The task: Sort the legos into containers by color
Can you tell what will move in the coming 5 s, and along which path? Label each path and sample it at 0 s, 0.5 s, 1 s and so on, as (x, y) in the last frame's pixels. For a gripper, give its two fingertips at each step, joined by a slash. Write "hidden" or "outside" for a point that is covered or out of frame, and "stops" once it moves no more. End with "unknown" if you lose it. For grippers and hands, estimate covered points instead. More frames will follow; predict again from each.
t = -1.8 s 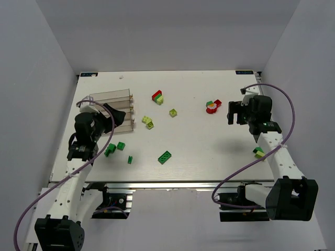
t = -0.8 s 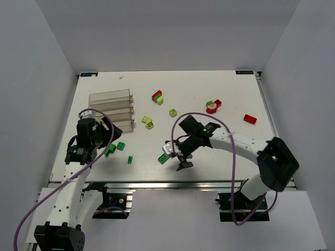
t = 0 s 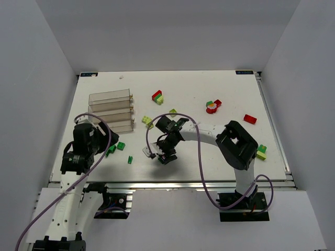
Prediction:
flat dark green 2x4 brick: (164, 157) (164, 157) (149, 142) (129, 120) (122, 114) (122, 117) (122, 126) (122, 129) stops
robot's left gripper: (105, 143)/(117, 135) (104, 143)/(117, 135) (100, 139)/(112, 131) (98, 138)/(109, 129) (97, 139)/(108, 130) (97, 141)/(108, 132) (97, 142)/(108, 133) (104, 143)/(112, 136) (104, 154)/(116, 146) (101, 157)/(115, 152) (104, 152)/(116, 148)
robot's right gripper: (164, 164)/(157, 155) (163, 161)/(160, 157) (149, 149)/(147, 143) (124, 119)/(125, 113) (118, 116)/(120, 111) (117, 117)/(119, 112) (116, 120)/(120, 110) (135, 124)/(135, 110) (153, 144)/(150, 129) (157, 144)/(155, 131) (158, 143)/(157, 130)

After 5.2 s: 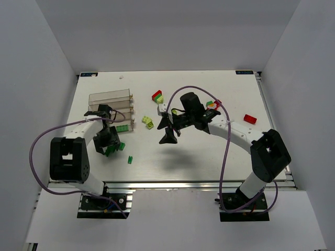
dark green rectangular brick: (109, 151) (111, 151) (111, 150) (112, 149) (115, 143) (120, 134) (126, 127) (132, 128) (132, 127) stops
dark green square brick: (112, 147) (112, 147) (112, 147) (113, 147) (116, 142) (122, 133) (128, 126) (135, 126) (135, 125) stops
robot's left gripper: (104, 154)/(116, 150) (108, 154)/(117, 151) (110, 155)/(119, 152) (108, 150)/(113, 148) (111, 149)/(113, 148) (114, 141)/(117, 140) (129, 133)/(131, 133) (136, 133)/(138, 133) (135, 132)/(137, 131) stops
robot's right gripper: (159, 142)/(157, 129) (159, 142)/(158, 129) (160, 142)/(159, 129) (160, 142)/(159, 129) (160, 142)/(159, 129) (157, 136)/(158, 129) (139, 118)/(144, 117) (127, 123)/(135, 122) (131, 122)/(139, 120) (131, 121)/(138, 119) (130, 122)/(135, 121)

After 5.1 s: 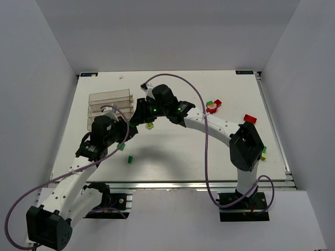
dark green rectangular brick: (130, 125) (122, 124) hidden (117, 120) (115, 125) (111, 127) stops
dark green square brick: (133, 124) (143, 119) (151, 117) (153, 117) (153, 118) (142, 119) (126, 122) (123, 122) stops
robot's left gripper: (135, 131)/(136, 130) (127, 135)/(129, 135) (115, 120)/(117, 118) (117, 122)/(118, 120) (117, 123)/(118, 118) (106, 109)/(108, 106) (93, 127)/(103, 116) (92, 135)/(103, 124) (105, 146)/(113, 135) (110, 152)/(121, 138) (111, 154)/(122, 140)
robot's right gripper: (131, 121)/(135, 120) (142, 114)/(146, 113) (151, 113)/(155, 113) (151, 113)/(155, 113) (152, 115)/(156, 114) (135, 112)/(137, 108) (121, 120)/(124, 115) (120, 121)/(124, 113) (126, 121)/(129, 112) (149, 133)/(151, 118) (160, 135)/(163, 123)

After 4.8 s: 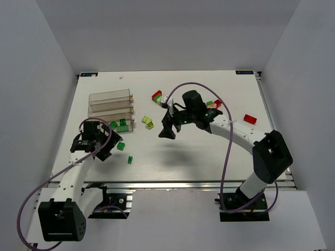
dark green square brick: (121, 146) (121, 146) (121, 146) (122, 145) (121, 145) (117, 132) (114, 121) (113, 125) stops
robot's left gripper: (111, 153)/(122, 139) (111, 154)/(123, 142) (113, 149)/(123, 141) (117, 147)/(123, 142) (117, 147)/(122, 143) (113, 128)/(118, 123) (109, 121)/(114, 117) (106, 122)/(114, 115) (106, 115)/(107, 114) (91, 128)/(102, 118) (86, 135)/(99, 125)
robot's right gripper: (158, 136)/(161, 123) (163, 136)/(166, 124) (163, 136)/(166, 126) (162, 135)/(165, 124) (161, 135)/(165, 124) (163, 130)/(163, 129) (163, 129)/(163, 129) (163, 130)/(163, 129) (162, 147)/(158, 133) (149, 159)/(138, 152) (132, 163)/(124, 158)

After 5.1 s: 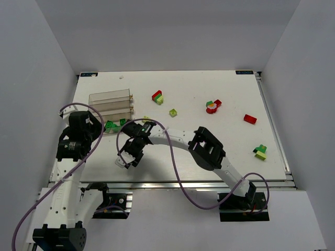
small narrow dark green brick: hidden hidden hidden (124, 155) (117, 132) (115, 119) (118, 121) (119, 124) hidden hidden hidden
robot's left gripper: (86, 136)/(99, 126) (88, 137)/(102, 127) (87, 137)/(102, 127) (87, 137)/(101, 127) (85, 135)/(99, 124) (86, 136)/(100, 125) (88, 135)/(102, 125) (108, 121)/(119, 114) (133, 116)/(142, 111) (142, 117)/(151, 112) (145, 119)/(155, 113)
robot's right gripper: (131, 162)/(123, 157) (131, 160)/(125, 156) (130, 159)/(127, 157) (128, 159)/(126, 157) (118, 137)/(118, 134) (115, 117)/(115, 114) (120, 123)/(121, 118) (129, 122)/(133, 107) (191, 109)/(196, 103) (229, 132)/(242, 122) (248, 151)/(259, 139)

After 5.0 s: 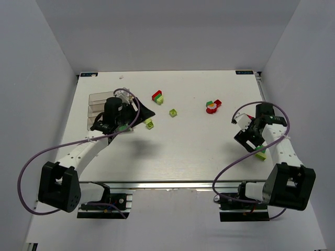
green and lime brick stack: (260, 152) (260, 152) (261, 152) (250, 148) (214, 136) (179, 124) (171, 117) (167, 118) (166, 118) stops
robot's left gripper: (145, 119)/(155, 113) (147, 119)/(156, 114) (147, 121)/(156, 115) (148, 120)/(157, 115) (155, 123)/(162, 118) (160, 116)/(165, 112) (161, 117)/(165, 114) (161, 116)/(170, 113) (159, 122)/(170, 120) (162, 119)/(171, 117) (165, 120)/(170, 119)
robot's right gripper: (248, 151)/(259, 139) (253, 155)/(263, 143) (256, 156)/(265, 145) (256, 156)/(262, 147) (225, 133)/(228, 121) (176, 129)/(176, 116) (167, 122)/(168, 108) (166, 125)/(167, 112) (167, 125)/(167, 111) (165, 126)/(166, 113) (164, 127)/(165, 113)

